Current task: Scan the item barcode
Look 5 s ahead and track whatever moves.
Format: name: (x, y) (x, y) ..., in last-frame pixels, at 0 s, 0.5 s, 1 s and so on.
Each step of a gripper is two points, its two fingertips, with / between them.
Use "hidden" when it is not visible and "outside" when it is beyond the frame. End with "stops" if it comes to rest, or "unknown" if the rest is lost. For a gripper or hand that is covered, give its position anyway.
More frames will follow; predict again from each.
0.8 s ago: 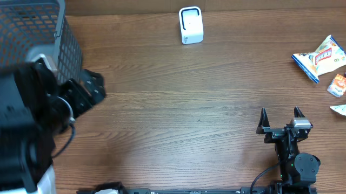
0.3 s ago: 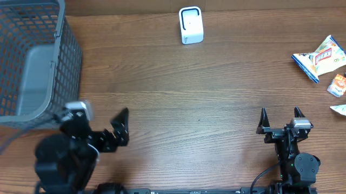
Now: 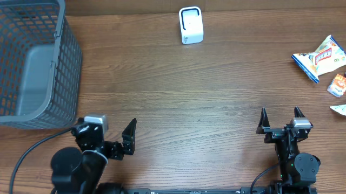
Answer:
robot's left gripper: (99, 115)/(132, 119) (104, 112)/(135, 116) (106, 108)/(136, 112) (106, 113)/(135, 114) (105, 113)/(133, 114) (103, 114)/(131, 114) (95, 116)/(123, 112) stops

